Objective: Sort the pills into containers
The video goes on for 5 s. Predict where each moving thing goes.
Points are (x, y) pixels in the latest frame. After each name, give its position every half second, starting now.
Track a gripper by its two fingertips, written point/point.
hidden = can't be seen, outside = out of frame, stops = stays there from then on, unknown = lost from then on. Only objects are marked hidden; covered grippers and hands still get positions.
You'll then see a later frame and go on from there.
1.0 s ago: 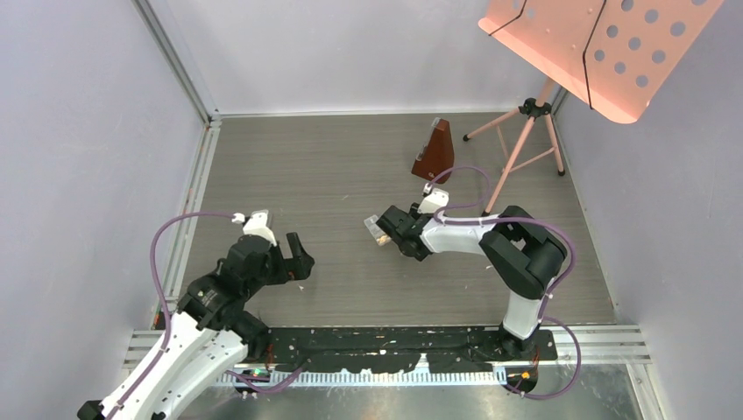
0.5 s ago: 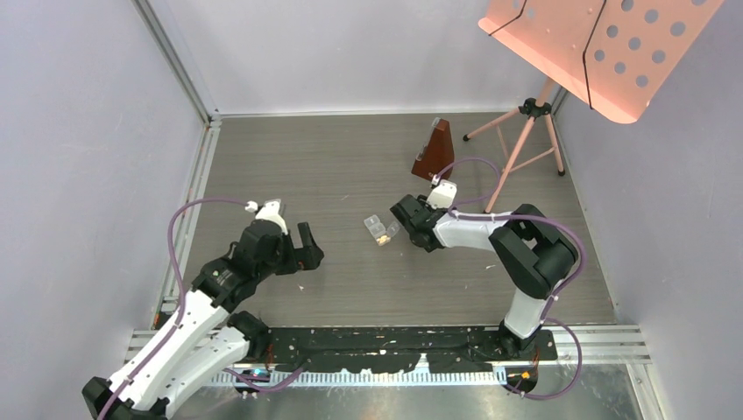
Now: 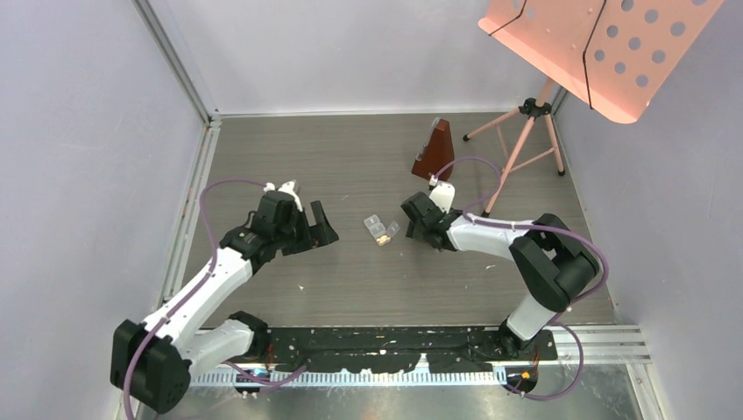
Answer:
robot's left gripper: (309, 244)/(336, 236) (337, 236)/(356, 227) (353, 236)/(368, 226) (370, 235)/(383, 228) (366, 238)/(379, 229) (369, 235)/(382, 225) stops
robot's right gripper: (415, 230)/(434, 234) (408, 245)/(419, 248) (408, 241)/(417, 244) (408, 237)/(416, 240) (407, 236)/(415, 238) (407, 236)/(414, 239) (406, 235)/(414, 237) (404, 232)/(411, 235) (395, 227)/(403, 232) (390, 230)/(399, 234) (386, 238)/(396, 240)

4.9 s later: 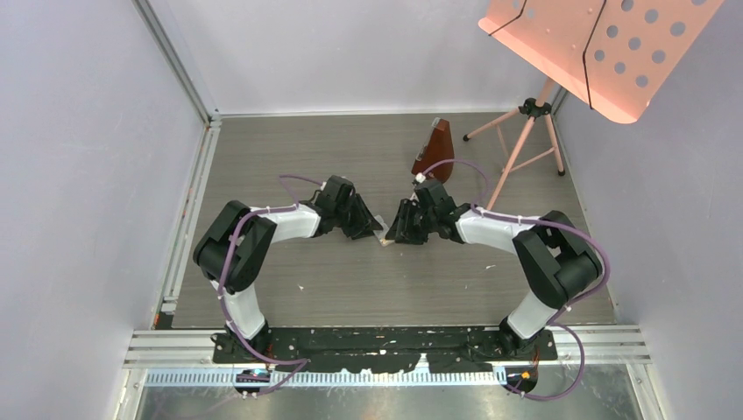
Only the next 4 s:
robot's left gripper: (374, 233)/(381, 228) (374, 233)/(381, 228) (374, 233)/(381, 228) (374, 233)/(381, 228) (374, 233)/(381, 228) (374, 233)/(380, 228) (367, 231)/(377, 226) (325, 212)/(357, 205) (250, 224)/(289, 218)
robot's right gripper: (386, 237)/(396, 240) (387, 238)/(398, 240) (386, 238)/(397, 239) (388, 239)/(398, 239) (387, 241)/(397, 241) (385, 239)/(397, 239) (393, 231)/(410, 228) (425, 210)/(444, 210) (513, 212)/(540, 220)

